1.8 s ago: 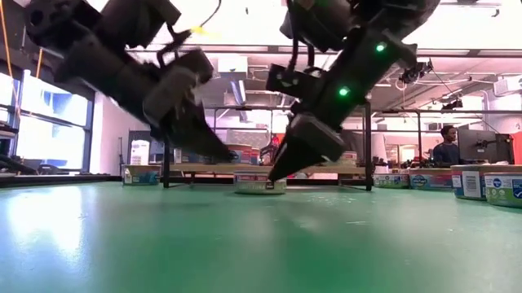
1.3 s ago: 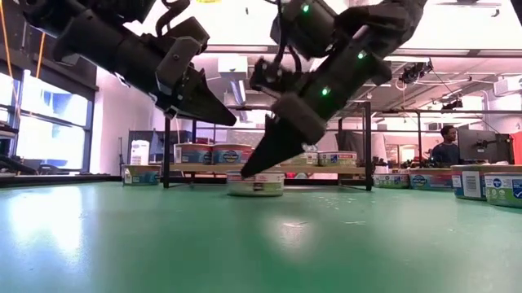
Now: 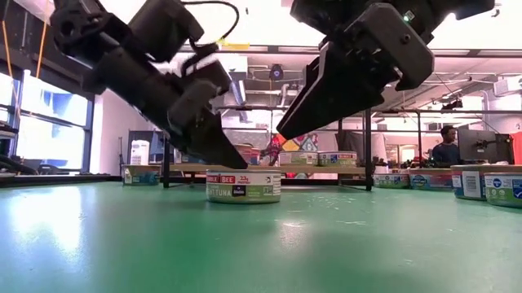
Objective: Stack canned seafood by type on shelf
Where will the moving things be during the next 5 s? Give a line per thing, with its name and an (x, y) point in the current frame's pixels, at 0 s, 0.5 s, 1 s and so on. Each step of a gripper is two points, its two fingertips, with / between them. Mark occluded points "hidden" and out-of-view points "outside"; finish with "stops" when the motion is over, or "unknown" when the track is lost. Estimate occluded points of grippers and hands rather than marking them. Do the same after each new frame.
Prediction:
green and white Bumble Bee tuna can: (243, 186) (247, 186) (249, 186) (248, 186) (245, 186) (250, 186) (248, 186) (242, 186) (232, 188) (226, 189) (227, 189)
robot's left gripper: (245, 168)/(245, 168) (251, 169)/(251, 169) (256, 171)/(256, 171) (255, 182)/(255, 182) (259, 152)/(259, 152) (254, 181)/(254, 181) (256, 172)/(256, 172) (239, 189)/(239, 189) (241, 158)/(241, 158) (231, 190)/(231, 190) (240, 168)/(240, 168)
robot's right gripper: (283, 136)/(279, 132) (301, 155)/(297, 146) (300, 153)/(296, 145) (299, 152)/(295, 144) (299, 145)/(293, 139) (292, 140)/(288, 135) stops

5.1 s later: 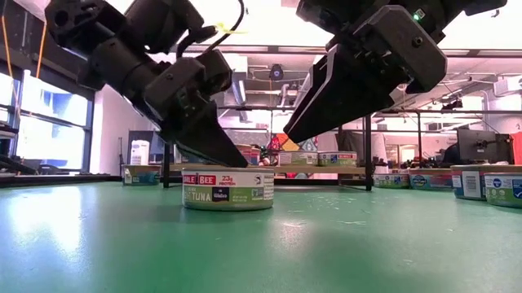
green and white Bumble Bee tuna can: (228, 189) (272, 178) (282, 177) (257, 184) (247, 186) (248, 186) (249, 186) (249, 186) (248, 186) (245, 186) (238, 187)
robot's left gripper: (241, 173)/(241, 173) (233, 192)/(233, 192) (244, 179)/(244, 179) (254, 138)/(254, 138) (246, 156)/(246, 156) (238, 191)/(238, 191) (246, 165)/(246, 165) (247, 163)/(247, 163) (247, 166)/(247, 166) (242, 176)/(242, 176) (239, 194)/(239, 194)
robot's right gripper: (292, 138)/(287, 134) (287, 136)/(285, 132) (302, 156)/(302, 147) (259, 175)/(256, 172) (305, 120)/(296, 118) (311, 114)/(303, 112) (310, 113)/(302, 112) (308, 113)/(301, 111) stops

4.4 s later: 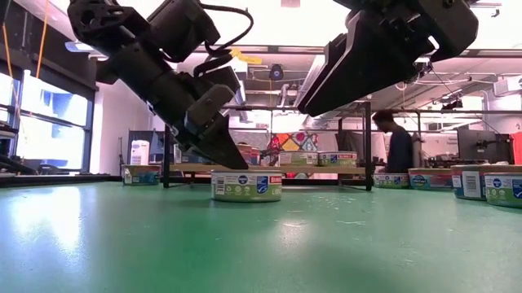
green and white Bumble Bee tuna can: (246, 186) (239, 187) (232, 189) (228, 190) (228, 190) (241, 183) (264, 172) (286, 164) (307, 164) stops
robot's left gripper: (242, 175)/(242, 175) (241, 193)/(241, 193) (238, 163)/(238, 163) (235, 179)/(235, 179) (238, 162)/(238, 162) (239, 163)/(239, 163) (241, 177)/(241, 177) (237, 183)/(237, 183) (242, 175)/(242, 175) (280, 147)/(280, 147) (277, 149)/(277, 149)
robot's right gripper: (308, 112)/(301, 111) (308, 109)/(299, 110) (307, 109)/(299, 110) (308, 109)/(299, 110) (308, 109)/(299, 110) (308, 109)/(299, 110) (307, 108)/(299, 110) (279, 136)/(280, 131) (352, 163)/(349, 155) (301, 155)/(302, 147) (318, 122)/(320, 118)

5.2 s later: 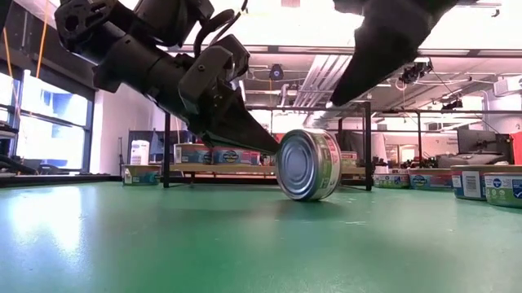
green and white Bumble Bee tuna can: (308, 164) (306, 165) (296, 165) (287, 150) (299, 97) (314, 124) (324, 135) (329, 141) (329, 143) stops
robot's left gripper: (277, 148)/(277, 148) (276, 149)/(276, 149) (277, 149)/(277, 149) (226, 139)/(226, 139) (208, 132)/(208, 132) stops
robot's right gripper: (332, 104)/(335, 105) (328, 160)/(345, 167) (290, 157)/(309, 160) (298, 152)/(303, 150) (303, 91)/(306, 86) (316, 126)/(316, 118) (329, 137)/(330, 130) (331, 140)/(332, 132) (330, 145)/(331, 136) (327, 147)/(329, 135) (294, 113)/(300, 104)

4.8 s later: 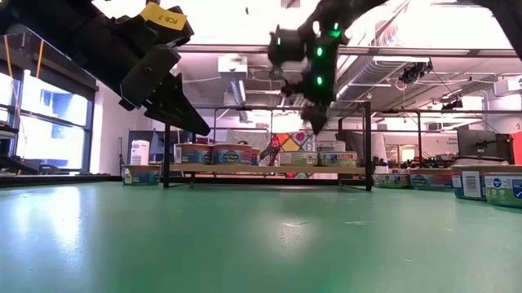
blue Wild Planet tuna can: (485, 182) (485, 182) (485, 182) (486, 182) (486, 182) (486, 182) (432, 183) (378, 183) (322, 184) (304, 183) (250, 179)
robot's left gripper: (208, 131)/(208, 131) (206, 126)/(206, 126) (219, 105)/(219, 105) (233, 106)/(233, 106) (235, 108)/(235, 108) (234, 108)/(234, 108) (234, 108)/(234, 108) (228, 98)/(228, 98) (245, 99)/(245, 99) (286, 153)/(286, 153) (273, 158)/(273, 158)
robot's right gripper: (316, 134)/(320, 123) (317, 106)/(314, 96) outside outside (461, 173)/(469, 164) (449, 166)/(455, 160) (486, 169)/(489, 166) (366, 127)/(367, 132) (376, 141)/(374, 143) (348, 194)/(346, 195) (286, 199)/(287, 201)

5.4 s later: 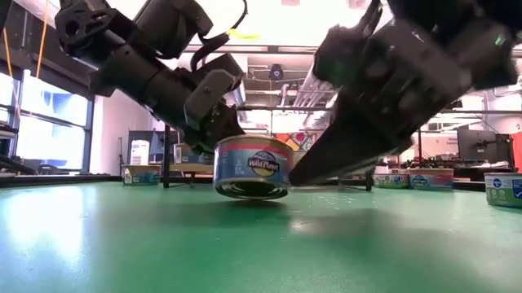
blue Wild Planet tuna can: (253, 168) (251, 168) (253, 166) (250, 164) (247, 164) (253, 164) (257, 164) (259, 163) (260, 163) (241, 121) (219, 71)
robot's left gripper: (256, 175)/(256, 175) (257, 173)/(257, 173) (257, 176)/(257, 176) (251, 190)/(251, 190) (225, 172)/(225, 172) (220, 131)/(220, 131) (214, 83)/(214, 83) (232, 92)/(231, 88) (264, 123)/(268, 133) (272, 137)/(273, 146) (226, 54)/(231, 65)
robot's right gripper: (290, 182)/(290, 185) (303, 127)/(298, 129) (298, 159)/(281, 130) (278, 167)/(273, 137) (275, 116)/(271, 97) (279, 157)/(267, 150) (273, 160)/(256, 154) (269, 159)/(264, 154) (268, 159)/(264, 155) (272, 161)/(266, 156) (304, 134)/(304, 133)

